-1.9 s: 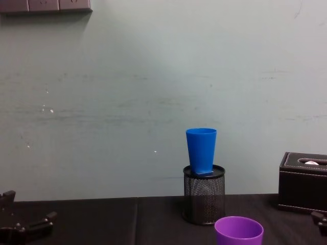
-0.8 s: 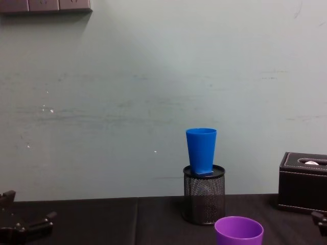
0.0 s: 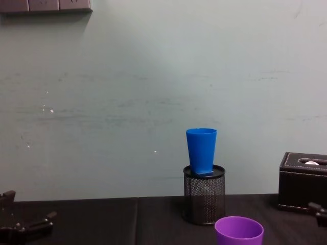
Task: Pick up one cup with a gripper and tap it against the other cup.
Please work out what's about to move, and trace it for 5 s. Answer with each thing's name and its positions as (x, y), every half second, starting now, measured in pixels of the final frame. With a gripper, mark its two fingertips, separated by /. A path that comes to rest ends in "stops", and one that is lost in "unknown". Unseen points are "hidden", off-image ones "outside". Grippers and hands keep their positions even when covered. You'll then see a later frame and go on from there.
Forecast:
right gripper: (311, 207)/(326, 193) (315, 226)/(326, 210) outside (285, 244)/(303, 232) (252, 244)/(273, 234) (236, 244)/(258, 232) (224, 244)/(247, 229) (217, 244)/(240, 228) (217, 244)/(239, 228) (218, 244)/(237, 229) (218, 244)/(234, 230)

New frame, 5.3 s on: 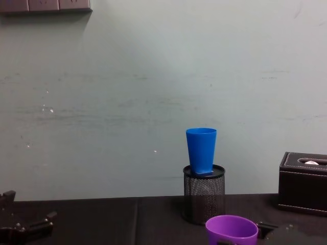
purple plastic cup: (231, 244) (230, 204) (229, 163) (229, 143) (228, 141) (229, 142) (229, 142) (229, 142) (229, 142) (229, 142) (226, 143)
right gripper: (218, 244)/(232, 231) (218, 197)/(231, 188) (217, 148)/(230, 144) (217, 126)/(230, 124) (217, 124)/(230, 122) (217, 125)/(230, 122) (217, 125)/(230, 122) (217, 125)/(230, 122) (217, 125)/(230, 122) (217, 125)/(230, 122) (214, 128)/(227, 125)

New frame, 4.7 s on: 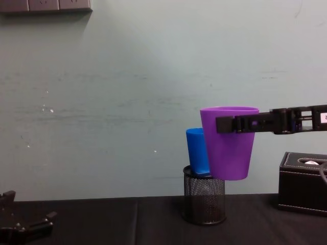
purple plastic cup: (229, 142) (224, 143) (219, 142) (214, 140) (208, 138) (206, 133) stops
right gripper: (217, 125)/(230, 122) (212, 129)/(225, 126) (207, 128)/(219, 125) (202, 126)/(213, 124) (197, 125)/(207, 124) (195, 121)/(205, 119) (193, 118)/(203, 116) (193, 120)/(203, 118) stops

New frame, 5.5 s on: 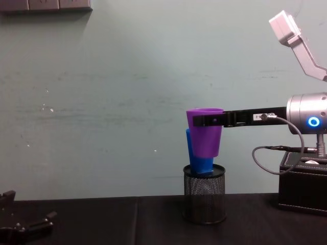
purple plastic cup: (205, 132) (204, 130) (204, 129) (204, 128) (203, 127) (203, 127) (203, 128) (203, 128) (202, 128) (203, 131) (210, 143)
right gripper: (194, 121)/(204, 119) (193, 119)/(203, 117) (193, 117)/(202, 115) (193, 116)/(202, 114) (193, 115)/(202, 114) (193, 115)/(202, 114) (193, 115)/(202, 114) (192, 115)/(202, 114) (191, 115)/(201, 113) (191, 117)/(202, 115) (198, 129)/(210, 126)

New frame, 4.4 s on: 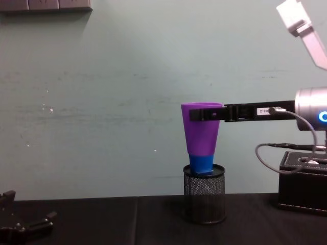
purple plastic cup: (201, 128) (208, 141) (215, 153) (216, 155) (216, 154) (216, 154) (217, 184) (218, 215) (222, 229) (227, 240) (229, 244)
right gripper: (190, 115)/(201, 113) (197, 126)/(208, 124) (204, 138)/(216, 135) (205, 139)/(217, 136) (205, 138)/(217, 135) (205, 138)/(217, 135) (205, 174)/(218, 167) (206, 210)/(219, 199) (210, 226)/(223, 213) (216, 237)/(228, 223) (218, 243)/(229, 228)

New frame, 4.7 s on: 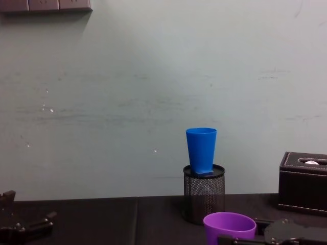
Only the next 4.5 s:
right gripper: (218, 242)/(229, 227) (217, 243)/(229, 229) (216, 244)/(228, 231) (217, 235)/(233, 218) (218, 225)/(239, 205) (249, 189)/(279, 181) (262, 203)/(295, 198) stops

